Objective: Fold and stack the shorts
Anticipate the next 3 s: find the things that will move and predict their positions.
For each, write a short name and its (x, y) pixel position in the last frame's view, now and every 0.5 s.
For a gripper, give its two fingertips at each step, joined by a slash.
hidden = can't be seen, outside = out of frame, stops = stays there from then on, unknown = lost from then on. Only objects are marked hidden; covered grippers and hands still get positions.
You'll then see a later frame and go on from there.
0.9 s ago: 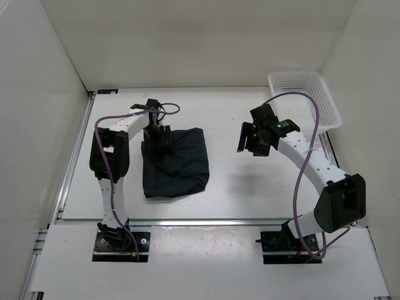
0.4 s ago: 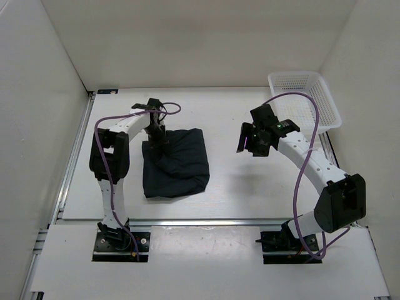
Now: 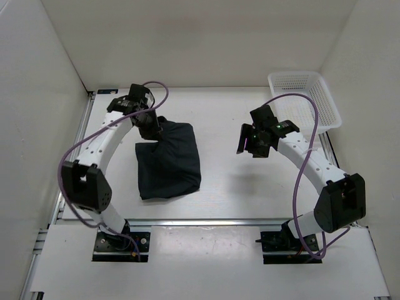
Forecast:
black shorts: (169, 160) (160, 172) (153, 171) (162, 173) (175, 173) (190, 172) (190, 172)
robot's left gripper: (163, 139)/(163, 139) (141, 170)/(141, 170) (132, 162)/(132, 162) (123, 167)/(140, 157) (130, 164)/(149, 156) (129, 152)/(149, 144) (114, 143)/(134, 132)
robot's right gripper: (238, 152)/(252, 155) (233, 153)/(251, 157) (183, 173)/(198, 173) (174, 177)/(176, 177) (208, 172)/(214, 173) (240, 140)/(261, 143) (294, 137)/(319, 148)

